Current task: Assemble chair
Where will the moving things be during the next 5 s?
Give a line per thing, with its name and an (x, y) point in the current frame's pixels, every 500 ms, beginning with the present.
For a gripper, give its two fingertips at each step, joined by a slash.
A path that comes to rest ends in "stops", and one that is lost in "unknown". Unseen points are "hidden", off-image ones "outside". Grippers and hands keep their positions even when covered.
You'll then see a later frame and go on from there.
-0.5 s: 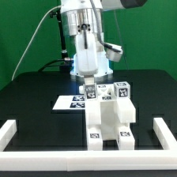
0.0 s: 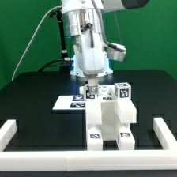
white tagged cube nut: (91, 92) (91, 92) (91, 92) (91, 92) (94, 92) (96, 92) (96, 92) (95, 92) (94, 92) (97, 92) (98, 92)
white chair assembly: (108, 116) (108, 116) (108, 116) (109, 116) (111, 116) (113, 116) (113, 117) (112, 117) (111, 117) (113, 117) (113, 116)
gripper: (89, 89)/(94, 93) (81, 91)/(102, 92) (78, 92)/(104, 92) (87, 91)/(96, 92) (93, 90)/(96, 93) (96, 90)/(95, 93) (89, 91)/(103, 94) (89, 91)/(107, 94) (94, 92)/(102, 93) (99, 92)/(101, 95) (103, 92)/(99, 96)

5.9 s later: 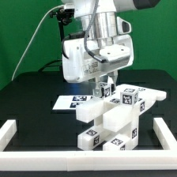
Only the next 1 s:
gripper: (109, 92)/(101, 95) (113, 91)/(97, 98) (112, 74)/(96, 80)

